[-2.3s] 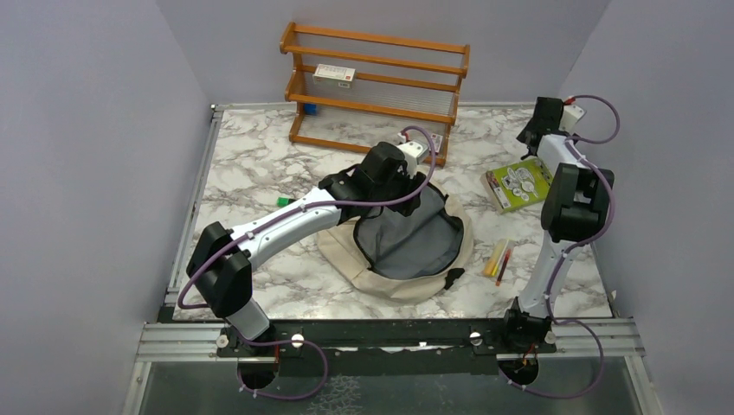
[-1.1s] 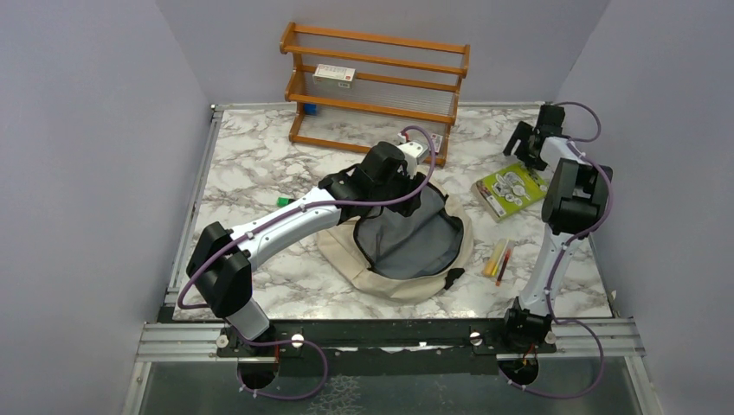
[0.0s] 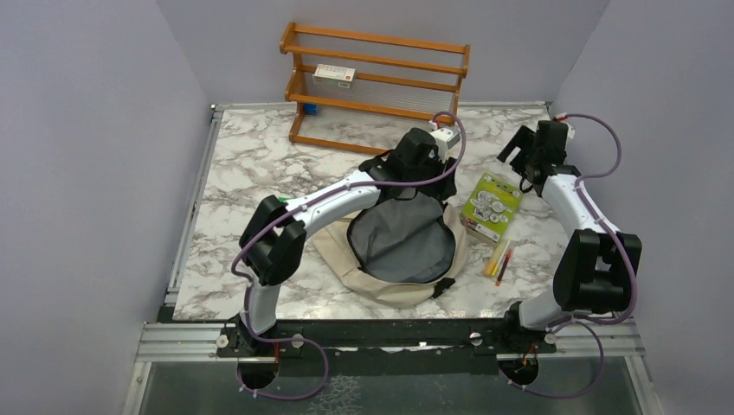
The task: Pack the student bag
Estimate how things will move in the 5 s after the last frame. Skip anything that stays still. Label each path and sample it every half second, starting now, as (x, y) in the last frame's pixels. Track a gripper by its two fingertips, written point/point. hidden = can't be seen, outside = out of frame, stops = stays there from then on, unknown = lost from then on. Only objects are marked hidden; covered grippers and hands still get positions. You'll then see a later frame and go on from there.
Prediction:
green book: (491, 206) (491, 206) (491, 206) (491, 206) (489, 206) (488, 204) (485, 202) (485, 200) (499, 185) (475, 154) (423, 176)
robot's left gripper: (442, 184)/(455, 191) (467, 182)/(480, 189) (459, 198)/(473, 205) (463, 199)/(475, 206) (470, 202)/(470, 202) (465, 201)/(465, 201) (460, 197)/(460, 197) (460, 197)/(460, 197) (455, 191)/(465, 195) (420, 117)/(439, 132) (355, 155)/(375, 174)
robot's right gripper: (503, 155)/(527, 172) (498, 204)/(519, 225) (491, 211)/(511, 232) (491, 212)/(510, 233) (496, 205)/(512, 226) (494, 199)/(509, 219) (488, 201)/(497, 215) (482, 207)/(486, 215) (497, 197)/(501, 201) (491, 159)/(497, 160) (430, 186)/(434, 184)

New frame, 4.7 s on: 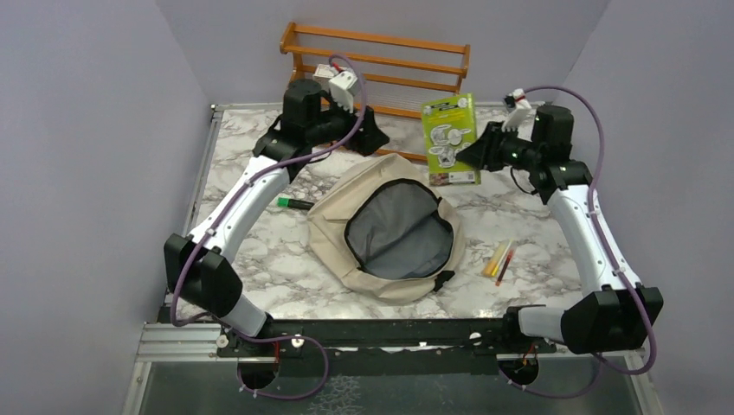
green book: (451, 140) (406, 200) (389, 233) (389, 229) (387, 222) (389, 195) (396, 195) (401, 192) (450, 192) (467, 192) (471, 188)
robot's left gripper: (369, 125)/(391, 139) (352, 168)/(370, 189) (360, 195)/(370, 216) (376, 224)/(377, 227) (373, 216)/(375, 221) (373, 192)/(375, 198) (378, 195)/(378, 201) (382, 183)/(383, 197) (379, 167)/(396, 183) (390, 214)/(410, 234) (385, 219)/(401, 241)
robot's right gripper: (457, 155)/(462, 155) (418, 209)/(420, 206) (405, 237)/(405, 232) (404, 233)/(404, 227) (410, 231)/(418, 208) (413, 197)/(432, 183) (408, 205)/(412, 189) (411, 202)/(412, 196) (462, 192)/(469, 193) (488, 187)/(496, 191) (476, 192)/(482, 194)

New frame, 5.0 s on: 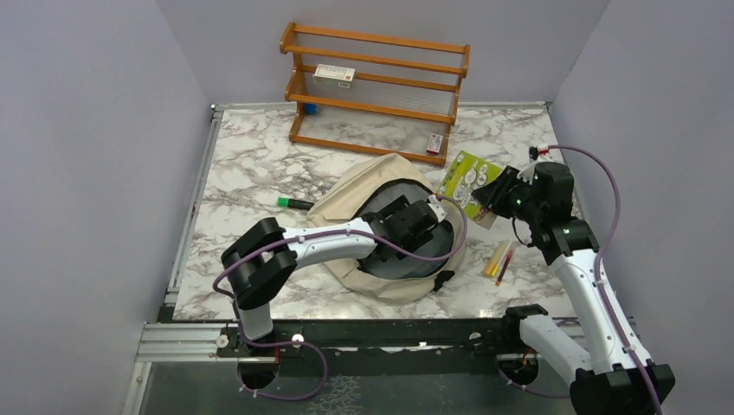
green book: (471, 188) (481, 185) (478, 196) (445, 227) (436, 210) (421, 210) (411, 210) (409, 209) (409, 209) (409, 209) hidden
beige backpack: (388, 229) (388, 229) (390, 224) (397, 217) (406, 222) (408, 225) stops
robot's left gripper: (386, 219)/(401, 241) (388, 229)/(388, 229) (388, 205)/(388, 205) (395, 191)/(395, 191) (404, 191)/(404, 191) (409, 192)/(409, 192) (411, 196)/(411, 196) (409, 199)/(409, 199) (407, 202)/(407, 202) (406, 208)/(407, 209) (394, 196)/(411, 204)
robot's right gripper: (476, 192)/(482, 194) (482, 189)/(488, 192) (481, 201)/(486, 205) (454, 227)/(458, 231) (441, 208)/(443, 213) (412, 202)/(414, 206) (396, 199)/(400, 202) (397, 195)/(408, 205) (409, 200)/(428, 211) (429, 211)/(449, 219) (443, 214)/(464, 224)

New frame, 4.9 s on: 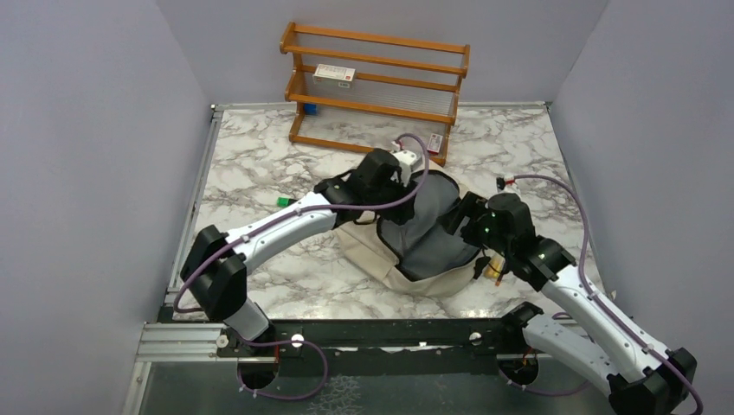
beige backpack: (412, 225) (412, 225) (412, 225) (412, 225) (414, 225) (413, 224) (412, 224) (411, 224) (405, 224) (382, 219) (382, 219)
robot's left gripper: (399, 205)/(413, 214) (377, 204)/(398, 211) (380, 213)/(399, 219) (404, 213)/(406, 213) (455, 241)/(461, 245) (426, 234)/(441, 244) (340, 204)/(370, 207) (336, 198)/(358, 202) (348, 200)/(348, 200) (330, 184)/(333, 184) (319, 180)/(334, 180)
robot's right gripper: (440, 218)/(461, 227) (445, 211)/(466, 221) (443, 211)/(464, 219) (452, 202)/(472, 209) (475, 196)/(494, 204) (476, 203)/(496, 211) (459, 213)/(485, 223) (451, 224)/(476, 231) (442, 239)/(464, 243) (432, 258)/(448, 259) (430, 220)/(447, 219)

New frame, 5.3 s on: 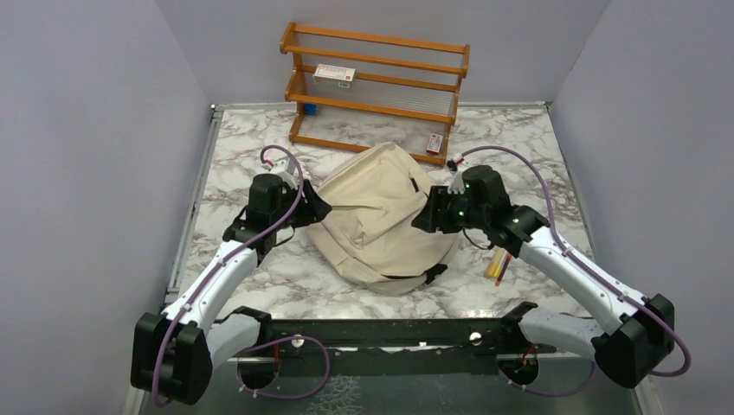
robot's left gripper: (317, 209)/(330, 206) (315, 219)/(329, 215) (316, 228)/(329, 224) (316, 231)/(329, 227) (317, 233)/(333, 227) (326, 237)/(341, 231) (330, 192)/(346, 188) (326, 194)/(344, 192) (329, 208)/(347, 206) (332, 208)/(350, 206) (338, 207)/(355, 208)
robot's right gripper: (412, 223)/(425, 222) (367, 269)/(375, 266) (372, 284)/(379, 282) (374, 249)/(390, 243) (440, 188)/(460, 189) (443, 220)/(448, 221) (432, 249)/(438, 250) (438, 220)/(448, 220) (425, 231)/(435, 231) (423, 233)/(428, 233) (426, 213)/(426, 213)

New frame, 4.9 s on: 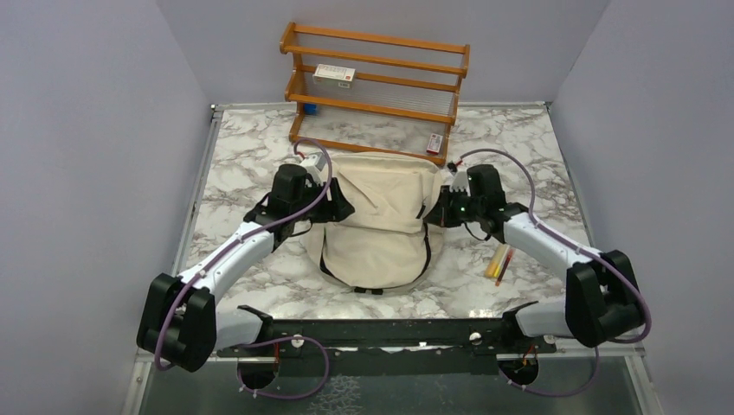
robot's left gripper: (337, 208)/(354, 208) (341, 205)/(357, 207) (343, 205)/(359, 208) (345, 205)/(361, 208) (360, 209)/(375, 223) (378, 215)/(390, 237) (376, 200)/(387, 222) (385, 204)/(389, 214) (386, 205)/(390, 223) (389, 208)/(389, 208) (378, 190)/(379, 196)

